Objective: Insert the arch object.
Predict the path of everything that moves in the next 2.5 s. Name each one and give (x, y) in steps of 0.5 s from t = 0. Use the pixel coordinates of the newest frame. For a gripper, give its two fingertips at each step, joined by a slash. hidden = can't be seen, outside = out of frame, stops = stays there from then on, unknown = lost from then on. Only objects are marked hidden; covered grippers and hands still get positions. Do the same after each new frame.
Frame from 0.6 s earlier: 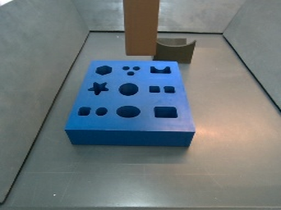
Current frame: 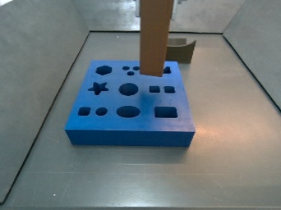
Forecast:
brown arch block: (155, 35) (155, 38) (161, 36) (166, 36) (164, 45) (163, 53)
gripper: (166, 16)/(144, 14) (166, 28)/(148, 25) (171, 25)/(154, 22) (177, 24)/(159, 22) (174, 32)/(157, 32) (172, 41)/(156, 41)

